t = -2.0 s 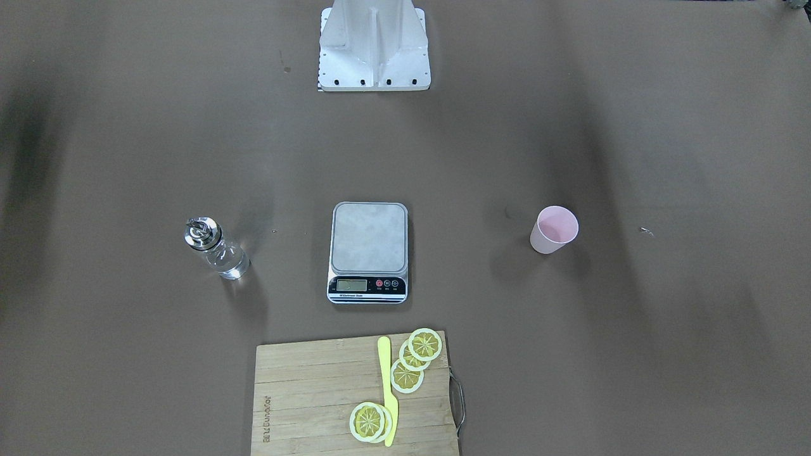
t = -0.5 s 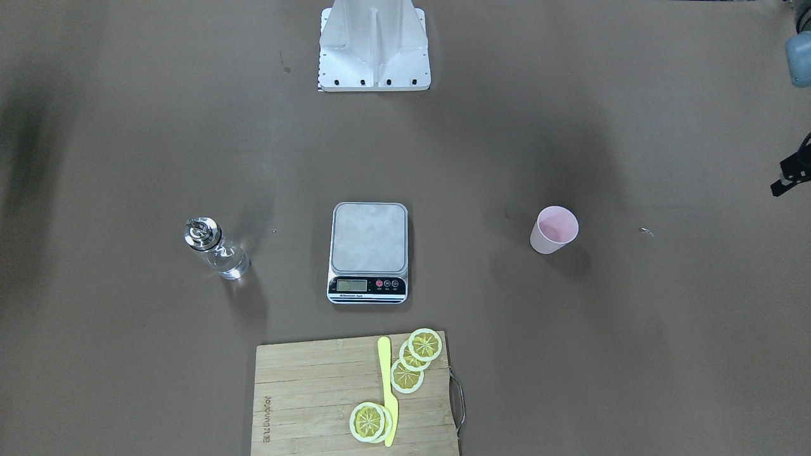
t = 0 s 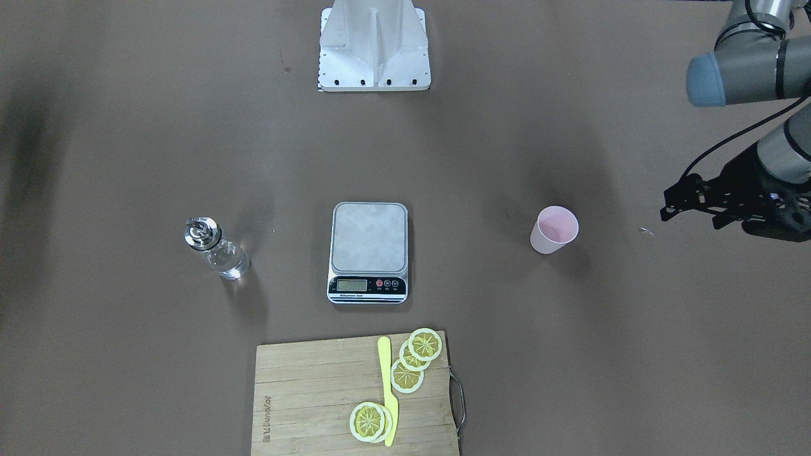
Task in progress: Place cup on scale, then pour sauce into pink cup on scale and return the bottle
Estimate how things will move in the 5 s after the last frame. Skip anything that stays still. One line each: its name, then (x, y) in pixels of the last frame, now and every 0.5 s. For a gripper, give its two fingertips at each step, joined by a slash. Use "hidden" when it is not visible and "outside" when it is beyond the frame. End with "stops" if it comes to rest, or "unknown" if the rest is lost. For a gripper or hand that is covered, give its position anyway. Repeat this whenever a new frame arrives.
pink cup: (554, 229) (554, 229) (554, 229) (554, 229) (554, 229) (554, 229) (554, 229) (554, 229) (533, 226) (501, 221) (469, 216)
robot's left gripper: (712, 225)/(663, 217) (661, 224)/(614, 219) (634, 224)/(587, 220) (622, 234)/(576, 231) (615, 235)/(570, 232) (606, 236)/(562, 232) (599, 234)/(558, 230) (584, 232)/(557, 228) (568, 230)/(566, 230) (550, 228)/(549, 227) (498, 213)/(497, 213)

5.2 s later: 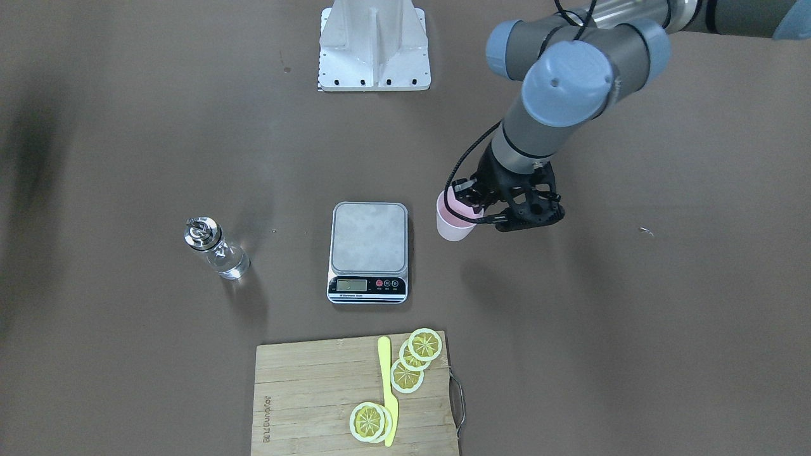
pink cup: (457, 214) (417, 209) (377, 204) (348, 205) (352, 219) (360, 223) stops
robot's left gripper: (473, 207)/(472, 207) (398, 187)/(397, 188) (370, 185)/(369, 185) (373, 196)/(372, 196) (371, 211)/(370, 211) (381, 215)/(380, 215) (389, 212)/(370, 215) (445, 206)/(394, 209) (559, 209)/(505, 207) (617, 216)/(561, 210) (626, 219)/(571, 213)
robot's right gripper: outside outside outside outside outside outside outside outside outside (61, 198)/(6, 220) (104, 191)/(51, 219)

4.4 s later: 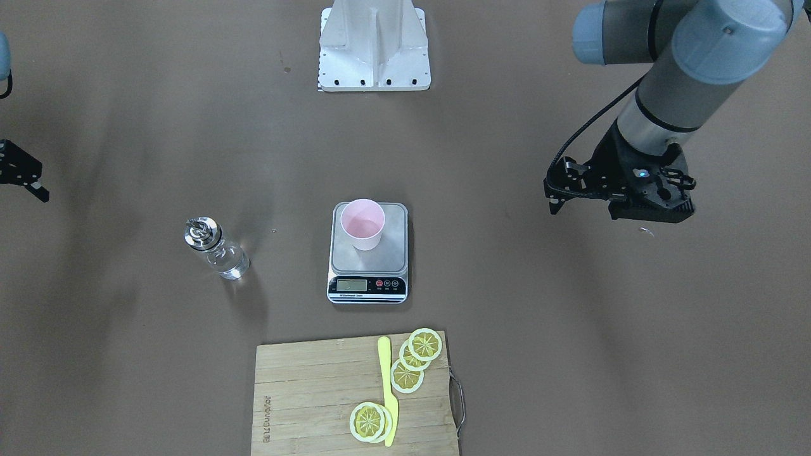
robot's left gripper: (608, 215)/(552, 209) (625, 219)/(570, 213) stops
robot's right gripper: (37, 199)/outside (98, 194)/(44, 220) (133, 195)/(79, 224) (169, 193)/(117, 220) (202, 182)/(154, 208) (214, 185)/(165, 209) (232, 195)/(185, 218) (230, 199)/(182, 223) (228, 212)/(180, 234) (235, 218)/(188, 240) (233, 220)/(186, 243)

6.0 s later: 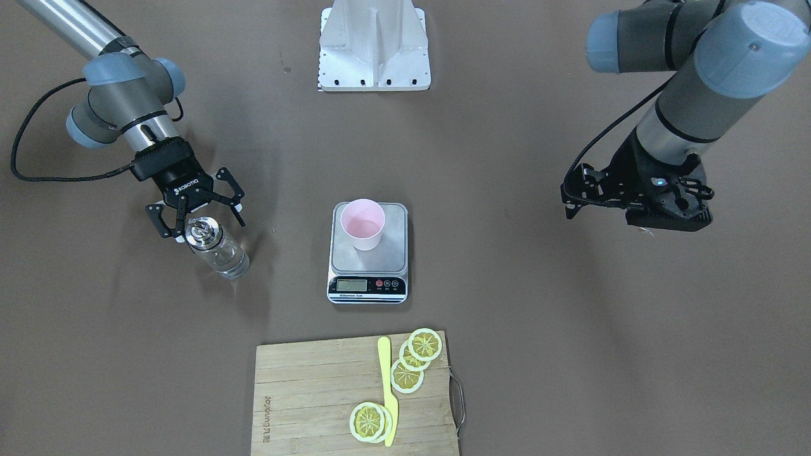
robot's right gripper: (246, 229)/(201, 254) (237, 236)/(192, 260) (236, 244)/(192, 266) (242, 248)/(198, 271) (246, 251)/(202, 273) (247, 254)/(204, 276) (243, 258)/(206, 278) (241, 259)/(209, 277) (240, 260)/(207, 278) (242, 253)/(208, 272) (233, 255)/(196, 273)

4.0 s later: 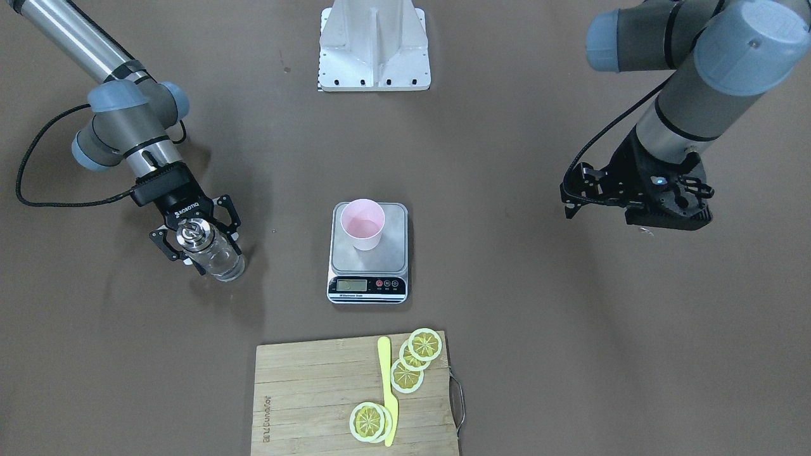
clear glass bottle with metal spout: (212, 251) (208, 246) (205, 241) (201, 234) (193, 224) (196, 215) (215, 206) (234, 197) (243, 196) (247, 200) (251, 204)
robot's left gripper: (625, 220)/(569, 213) (625, 220)/(570, 213) (626, 220)/(570, 214) (626, 220)/(571, 214) (640, 221)/(585, 213) (696, 225)/(640, 213) (735, 224)/(681, 208) (757, 223)/(706, 205) (777, 230)/(727, 209) (792, 229)/(742, 207) (799, 227)/(749, 205)
robot's right gripper: (241, 259)/(207, 278) (242, 254)/(208, 273) (235, 256)/(198, 273) (217, 242)/(177, 257) (201, 232)/(161, 243) (220, 226)/(185, 235) (223, 216)/(193, 224) (241, 206)/(216, 213) (251, 217)/(228, 224) (245, 214)/(224, 222) (250, 217)/(231, 224)

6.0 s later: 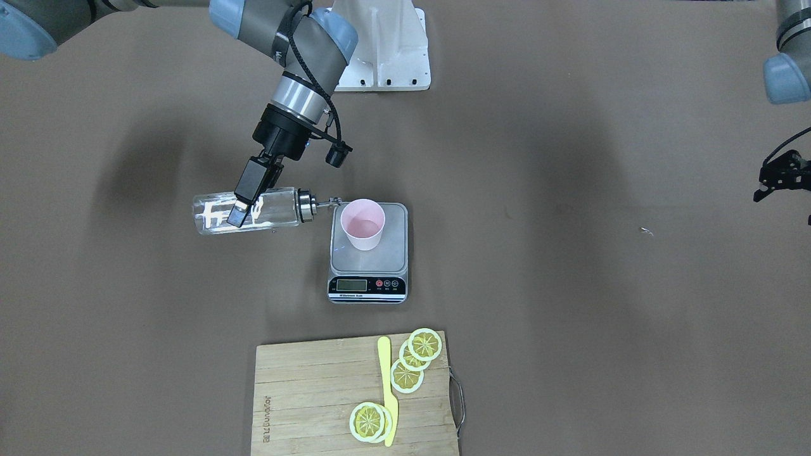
clear glass bottle with metal spout: (257, 210) (258, 206) (259, 203) (260, 199) (255, 194) (250, 190) (238, 190) (210, 203) (197, 213) (186, 223) (176, 231)
robot's left gripper: (808, 222)/(757, 200) (809, 221)/(759, 199) outside/(761, 199) outside/(763, 199) outside/(766, 198) outside/(767, 199) outside/(768, 201) stops
robot's right gripper: (244, 222)/(232, 226) (244, 217)/(233, 221) (242, 214)/(231, 218) (249, 211)/(233, 214) (270, 210)/(248, 214) (257, 202)/(225, 208) (260, 200)/(223, 210) (237, 213)/(196, 225) (221, 227)/(180, 240) (208, 238)/(170, 251) (206, 243)/(168, 255)

